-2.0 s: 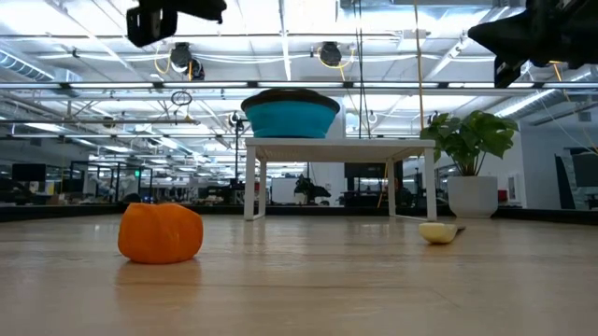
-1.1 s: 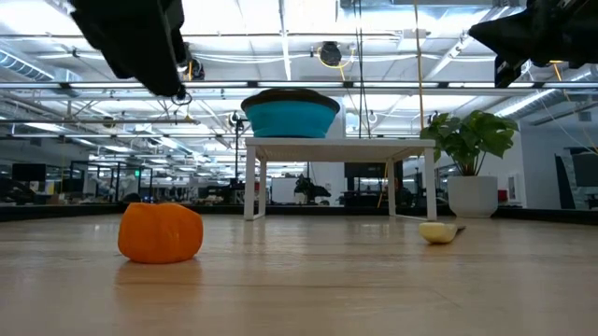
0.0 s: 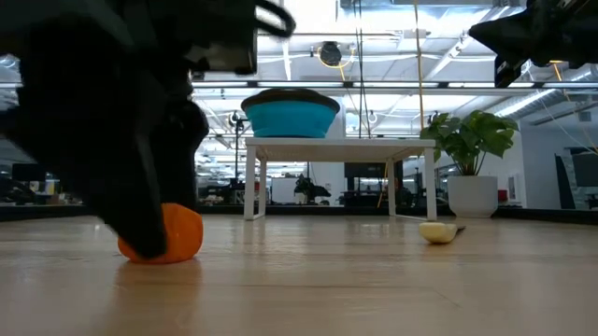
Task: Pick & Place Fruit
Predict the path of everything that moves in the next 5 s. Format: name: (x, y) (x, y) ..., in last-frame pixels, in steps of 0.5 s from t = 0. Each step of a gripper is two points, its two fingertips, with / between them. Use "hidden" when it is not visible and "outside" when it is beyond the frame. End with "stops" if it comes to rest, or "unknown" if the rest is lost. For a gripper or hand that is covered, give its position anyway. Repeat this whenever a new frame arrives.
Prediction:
orange toy fruit: (160, 232) (158, 234) hidden hidden hidden hidden hidden hidden (310, 35) (296, 65) (296, 79)
robot's left gripper: (198, 228)/(164, 244) (187, 249)/(145, 273) (204, 210)/(193, 211) outside outside outside outside outside (309, 42)/(321, 34) (297, 74)/(307, 72) (298, 89)/(306, 88)

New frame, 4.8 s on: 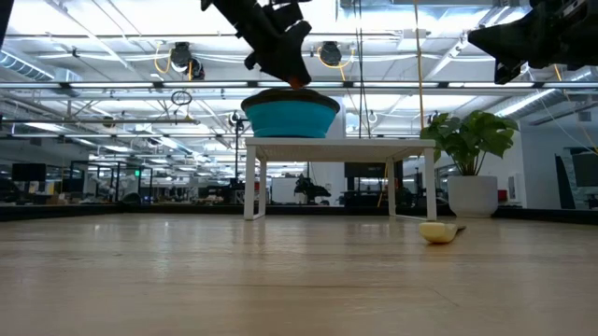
robot's left gripper: (300, 82)/(309, 80) (300, 92)/(306, 93) (297, 95)/(304, 96) (286, 68)/(299, 63) (298, 37)/(304, 29) (305, 45)/(306, 43) (267, 82)/(267, 82) (217, 63)/(216, 63) (191, 70)/(190, 69) (191, 76)/(191, 76) (195, 81)/(194, 79)
robot's right gripper: (469, 39)/(469, 39) (470, 37)/(469, 37) (470, 37)/(469, 37) (471, 30)/(471, 31) (485, 4)/(484, 5) (479, 3)/(479, 3) (445, 33)/(445, 33) (405, 43)/(405, 43) (410, 67)/(410, 67) (469, 125)/(469, 125) (459, 132)/(465, 133)

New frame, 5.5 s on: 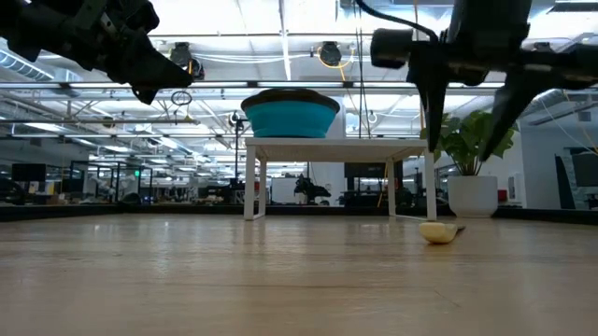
knife with pale yellow handle: (442, 232) (443, 232) (443, 232) (455, 218) (462, 140) (454, 79) (420, 44) (387, 8) (378, 38) (374, 69) (380, 101)
robot's left gripper: (195, 81)/(194, 79) (195, 81)/(194, 79) (195, 81)/(195, 79) (196, 81)/(195, 79) (196, 80)/(195, 78) (196, 79)/(195, 77) (200, 67)/(199, 64) (200, 66)/(199, 63) (202, 72)/(202, 69) stops
robot's right gripper: (439, 148)/(481, 156) (423, 186)/(463, 197) (429, 234)/(460, 241) (458, 244)/(470, 246) (473, 200)/(482, 202) (423, 45)/(428, 51) outside outside (375, 18)/(378, 21) (373, 74)/(377, 76) (373, 113)/(377, 114)

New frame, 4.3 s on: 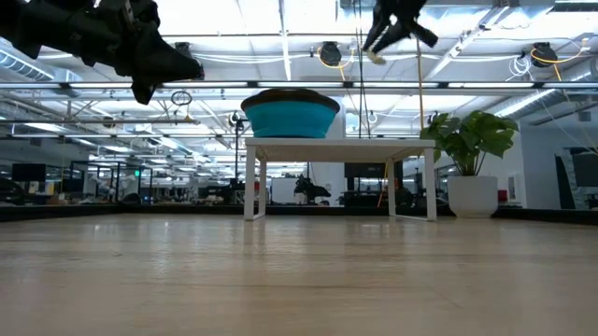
knife with pale yellow handle: (372, 56) (377, 88) (383, 120) (387, 134) (389, 135) stops
robot's right gripper: (367, 47)/(370, 50) (373, 100)/(377, 101) (378, 125)/(382, 126) (379, 136)/(384, 137) (378, 135)/(383, 137) (378, 135)/(386, 137) (380, 140)/(388, 141) (373, 136)/(382, 138) (383, 128)/(392, 130) (383, 126)/(392, 129) (389, 132)/(398, 134)

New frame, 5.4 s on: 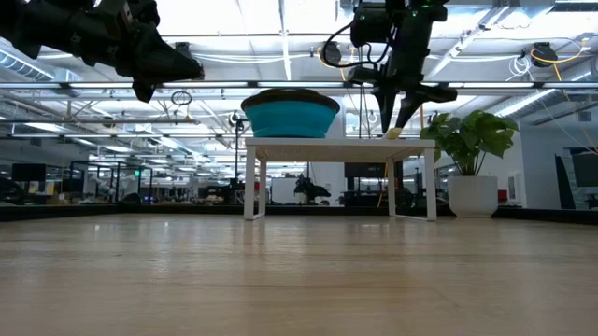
robot's left gripper: (202, 72)/(202, 70) (202, 72)/(202, 70) (202, 72)/(202, 70) (202, 72)/(202, 69) (202, 72)/(202, 69) (202, 72)/(202, 69) (202, 72)/(202, 69) (203, 72)/(202, 70) (203, 72)/(202, 70) (204, 78)/(203, 77) (194, 51)/(193, 50)
robot's right gripper: (387, 132)/(396, 134) (381, 130)/(390, 132) (390, 101)/(397, 104) (401, 123)/(405, 126) (388, 124)/(392, 127) (380, 120)/(384, 124) (395, 44)/(396, 48) (450, 49)/(450, 49) (482, 62)/(482, 62) (475, 65)/(475, 65) (470, 72)/(470, 73)

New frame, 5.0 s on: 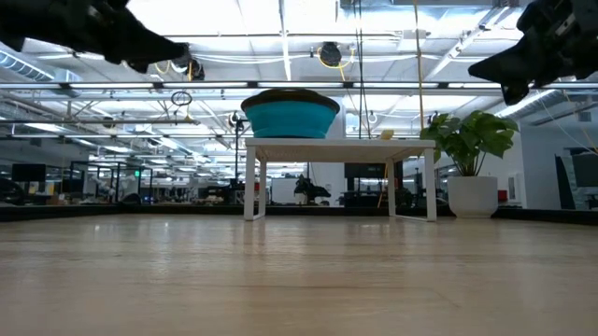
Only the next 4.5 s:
robot's left gripper: (190, 51)/(189, 50) (153, 52)/(151, 50) (155, 63)/(154, 62) (151, 72)/(149, 71) stops
robot's right gripper: (470, 72)/(470, 72) (470, 70)/(470, 70) (469, 75)/(469, 75) (467, 93)/(467, 93) stops

